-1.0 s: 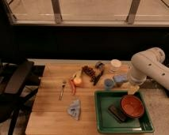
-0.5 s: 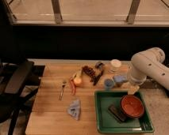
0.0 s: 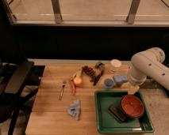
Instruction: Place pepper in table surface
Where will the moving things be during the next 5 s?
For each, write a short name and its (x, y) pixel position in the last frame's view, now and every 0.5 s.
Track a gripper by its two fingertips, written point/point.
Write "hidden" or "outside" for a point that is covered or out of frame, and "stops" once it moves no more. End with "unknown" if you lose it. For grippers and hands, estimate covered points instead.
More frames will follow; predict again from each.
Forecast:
robot's right gripper: (130, 94)/(126, 79) (130, 94)/(126, 79) (130, 94)/(126, 79) (120, 88)/(117, 73) (102, 87)/(96, 74) (96, 89)/(87, 77) (92, 87)/(80, 77) (85, 84)/(70, 78) (79, 85)/(65, 80) (78, 87)/(65, 84) (78, 90)/(66, 86)

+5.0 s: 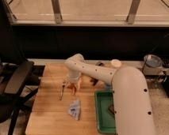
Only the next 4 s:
red chili pepper: (73, 87) (72, 87) (72, 85) (70, 82) (69, 81) (69, 89) (69, 91) (70, 92) (71, 93)
red-yellow apple: (78, 82) (81, 82) (83, 83) (83, 83) stops
robot's right gripper: (78, 90)/(66, 86) (74, 91)/(69, 89) (73, 88)/(72, 88) (71, 84)/(70, 83) (70, 82)/(69, 82) (69, 90)/(68, 90) (69, 94)/(68, 94) (73, 97)/(65, 93) (78, 98)/(64, 89)

